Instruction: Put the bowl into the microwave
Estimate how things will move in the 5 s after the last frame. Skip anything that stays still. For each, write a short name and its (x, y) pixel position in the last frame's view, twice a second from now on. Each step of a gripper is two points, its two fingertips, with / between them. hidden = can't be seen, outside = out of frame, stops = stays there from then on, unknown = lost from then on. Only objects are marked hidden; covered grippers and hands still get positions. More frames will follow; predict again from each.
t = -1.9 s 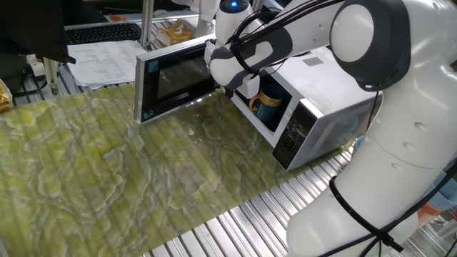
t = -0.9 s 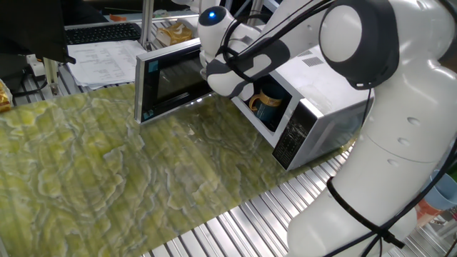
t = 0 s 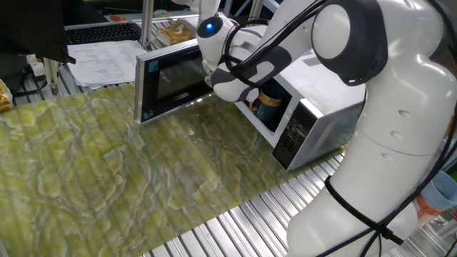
gripper: (237, 98)/(237, 98) (240, 99)/(240, 99) (242, 99)/(242, 99) (242, 99)/(242, 99) (242, 99)/(242, 99) (244, 101)/(244, 101) (249, 102)/(249, 102) (252, 103)/(252, 103) (255, 104)/(255, 104) (253, 104)/(253, 104) (250, 102)/(250, 102)

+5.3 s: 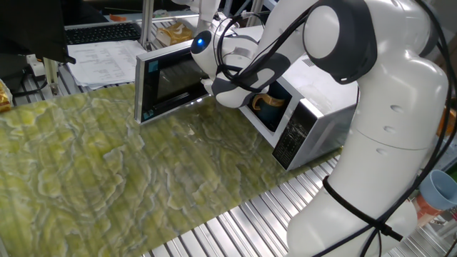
gripper: (249, 102)/(249, 102) (248, 102)/(248, 102) (250, 100)/(250, 100) (251, 101)/(251, 101) (252, 105)/(252, 105) (253, 104)/(253, 104) (252, 104)/(252, 104) (245, 106)/(245, 106) (251, 108)/(251, 108) (255, 110)/(255, 110) (254, 111)/(254, 111)

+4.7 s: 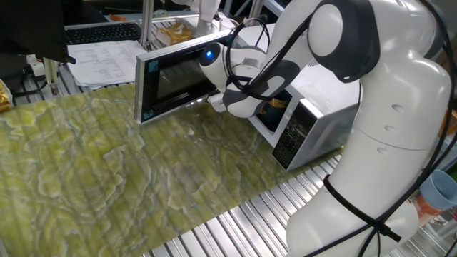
gripper: (255, 110)/(255, 110) (254, 111)/(254, 111) (258, 112)/(258, 112) (260, 112)/(260, 112) (260, 112)/(260, 112) (260, 112)/(260, 112) (250, 112)/(250, 112) (246, 112)/(246, 112) stops

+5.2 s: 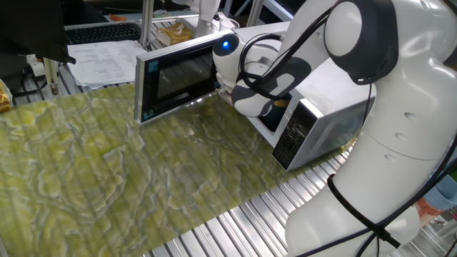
gripper: (249, 109)/(249, 109) (252, 108)/(252, 108) (251, 108)/(251, 108) (251, 108)/(251, 108) (252, 108)/(252, 108) (251, 108)/(251, 108) (253, 106)/(253, 106) (253, 107)/(253, 107) (255, 104)/(255, 104) stops

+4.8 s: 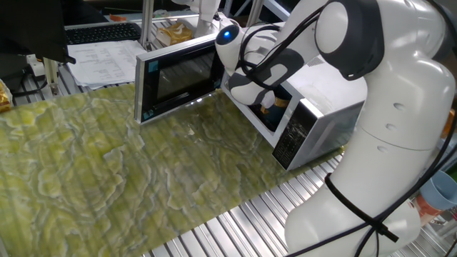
gripper: (257, 104)/(257, 104) (258, 104)/(258, 104) (257, 105)/(257, 105) (257, 105)/(257, 105) (257, 106)/(257, 106) (253, 108)/(253, 108) (257, 110)/(257, 110) (259, 111)/(259, 111) (261, 112)/(261, 112) stops

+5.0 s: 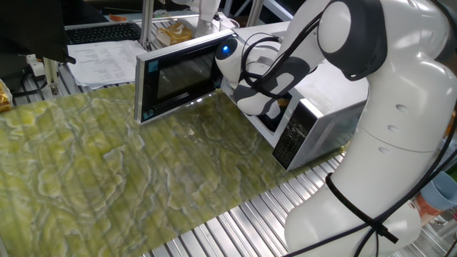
gripper: (265, 112)/(265, 112) (267, 111)/(267, 111) (263, 112)/(263, 112) (253, 110)/(253, 110) (248, 103)/(248, 103) (246, 103)/(246, 103) stops

